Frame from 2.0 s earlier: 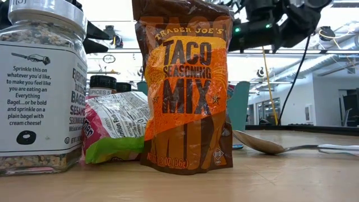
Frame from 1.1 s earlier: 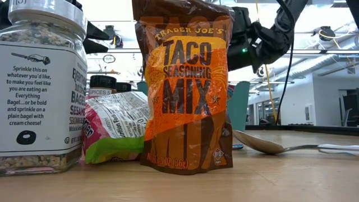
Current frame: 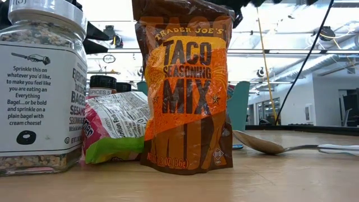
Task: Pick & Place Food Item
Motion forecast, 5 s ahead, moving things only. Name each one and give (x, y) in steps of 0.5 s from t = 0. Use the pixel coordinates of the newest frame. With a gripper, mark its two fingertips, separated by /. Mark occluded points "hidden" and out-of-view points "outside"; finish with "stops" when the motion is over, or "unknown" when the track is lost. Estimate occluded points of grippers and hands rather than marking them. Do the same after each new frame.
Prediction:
robot's right gripper: outside/(205, 2) outside outside outside outside/(290, 13) (301, 120)/(281, 117) (305, 125)/(287, 123) (310, 137)/(291, 133) (302, 124)/(285, 123) (320, 132)/(297, 131) (303, 137)/(287, 133)

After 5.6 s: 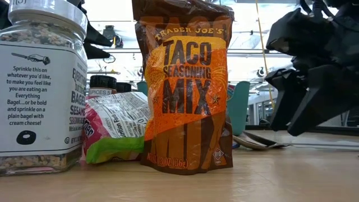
dark metal spoon: (283, 141) (283, 141) (283, 141) (280, 131) (263, 81) (245, 44) (230, 54) (229, 53) (226, 48) (221, 37) hidden
robot's left gripper: (124, 61)/(125, 51) (124, 62)/(126, 53) (124, 62)/(126, 53) (124, 62)/(126, 53) (126, 59)/(127, 48) (146, 41)/(146, 27) (176, 20)/(175, 4) (199, 26)/(204, 15) (199, 34)/(203, 26) (197, 29)/(197, 28) (156, 9)/(156, 8)
robot's right gripper: (290, 123)/(276, 120) (307, 133)/(292, 129) (308, 147)/(301, 143) (305, 146)/(305, 146) (268, 71)/(268, 71) (225, 23)/(225, 23) (221, 43)/(221, 43) (220, 42)/(220, 42) (220, 41)/(220, 41) (219, 40)/(220, 40) outside

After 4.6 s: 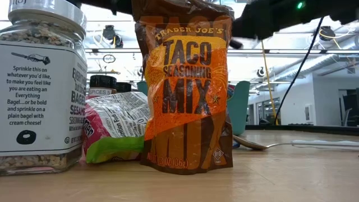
robot's left gripper: (189, 18)/(189, 18) (149, 17)/(149, 17) (131, 72)/(131, 72) (132, 92)/(132, 92) (133, 88)/(133, 88) (112, 76)/(112, 76) (97, 83)/(97, 83) (122, 87)/(122, 87) (126, 93)/(128, 92) (120, 88)/(128, 85) (110, 63)/(114, 55)
robot's right gripper: (222, 33)/(224, 32) outside outside outside/(242, 1) outside/(241, 2) outside/(241, 3) (236, 4)/(239, 7) (236, 5)/(239, 9) (237, 7)/(239, 10) (237, 6)/(239, 9) outside/(258, 6)

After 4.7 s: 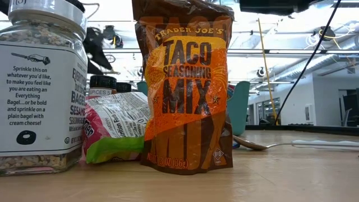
beige tray: hidden hidden hidden hidden hidden hidden hidden (117, 85) (116, 77) hidden hidden
robot's left gripper: (117, 77)/(124, 72) (105, 63)/(109, 55) (107, 66)/(112, 58) (112, 60)/(120, 54) (105, 106)/(116, 103) (108, 120)/(119, 118) (116, 117)/(116, 117) (118, 93)/(118, 93) (111, 73)/(111, 73) (115, 99)/(115, 99) (118, 110)/(119, 110)
robot's right gripper: (244, 5)/(244, 8) outside/(258, 5) (222, 13)/(221, 21) (202, 19)/(203, 25) (212, 37)/(214, 40) (213, 41)/(215, 43) stops

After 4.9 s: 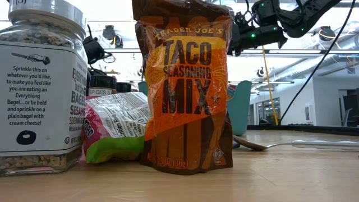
robot's left gripper: (118, 110)/(118, 109) (115, 112)/(117, 112) (113, 110)/(122, 108) (115, 68)/(122, 62) (115, 57)/(118, 47) (116, 58)/(119, 45) (115, 59)/(119, 45) (115, 59)/(119, 45) (115, 58)/(119, 44) (127, 46)/(127, 31) (155, 26)/(155, 15)
robot's right gripper: (213, 41)/(215, 43) (213, 41)/(215, 43) (213, 42)/(214, 45) (215, 15)/(214, 21) (257, 40)/(247, 49) outside/(347, 119) outside outside (324, 49)/(324, 50) (217, 17)/(217, 17) (212, 42)/(212, 42)

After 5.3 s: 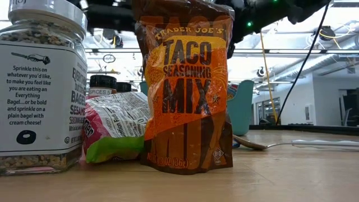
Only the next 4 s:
robot's left gripper: (180, 33)/(182, 23) (192, 43)/(198, 34) (194, 42)/(194, 41) (162, 52)/(162, 52) (127, 82)/(127, 82) (131, 101)/(131, 101) (127, 101)/(133, 98) (124, 75)/(131, 69) (126, 67)/(132, 60)
robot's right gripper: (209, 41)/(209, 41) (207, 40)/(207, 40) (205, 40)/(206, 39) (206, 26)/(210, 24) (207, 30)/(211, 28) (207, 30)/(211, 28) (207, 31)/(212, 29) (213, 48)/(215, 46) (263, 70)/(253, 76)

